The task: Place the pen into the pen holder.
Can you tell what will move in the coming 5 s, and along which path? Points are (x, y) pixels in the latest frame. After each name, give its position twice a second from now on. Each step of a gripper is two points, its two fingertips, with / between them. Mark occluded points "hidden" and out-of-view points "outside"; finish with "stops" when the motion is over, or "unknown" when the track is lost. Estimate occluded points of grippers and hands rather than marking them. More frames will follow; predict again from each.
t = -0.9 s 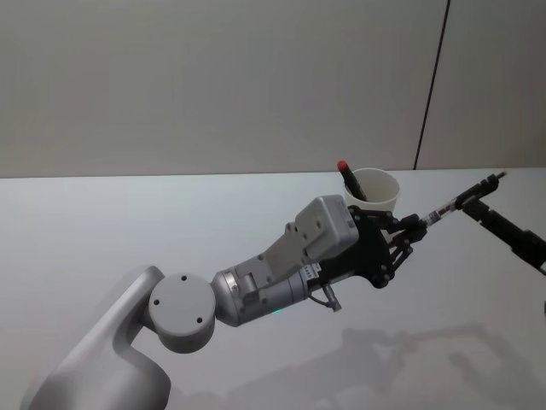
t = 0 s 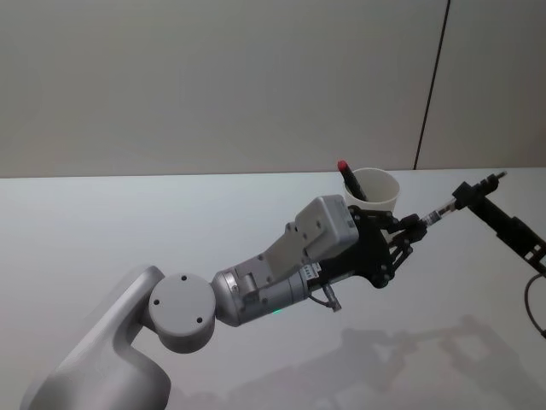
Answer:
black pen with clear barrel: (449, 208) (449, 208) (449, 208) (449, 208) (449, 208) (450, 206) (451, 205) (454, 199) (458, 177) (462, 155) (446, 138)
robot's left gripper: (413, 225)/(418, 234) (413, 225)/(418, 234) (413, 225)/(418, 234) (413, 225)/(418, 234) (413, 225)/(418, 234) (413, 224)/(419, 234) (408, 211)/(429, 246) (401, 200)/(434, 258) stops
robot's right gripper: (459, 191)/(478, 205) (460, 186)/(476, 200) (462, 182)/(477, 194) (463, 180)/(476, 190) (468, 183)/(473, 187) (475, 183)/(477, 185) (476, 181)/(478, 183) (481, 177)/(484, 178) (490, 158)/(494, 158) (480, 131)/(484, 130) (457, 114)/(461, 112)

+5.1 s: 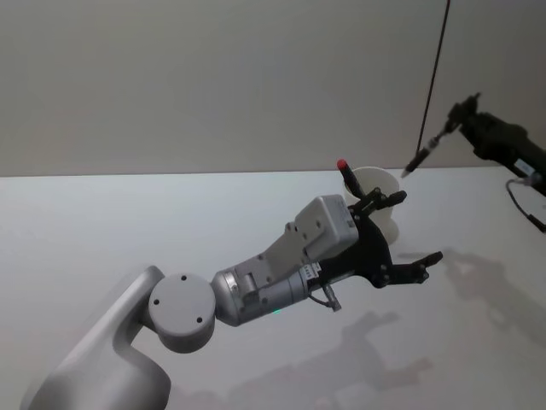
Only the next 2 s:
black pen with clear barrel: (443, 134) (422, 132) (407, 137) (393, 159) (384, 187)
robot's right gripper: (454, 111)/(458, 110) (430, 111)/(434, 109) (412, 116)/(417, 114) (397, 125)/(401, 124) (382, 133)/(397, 128)

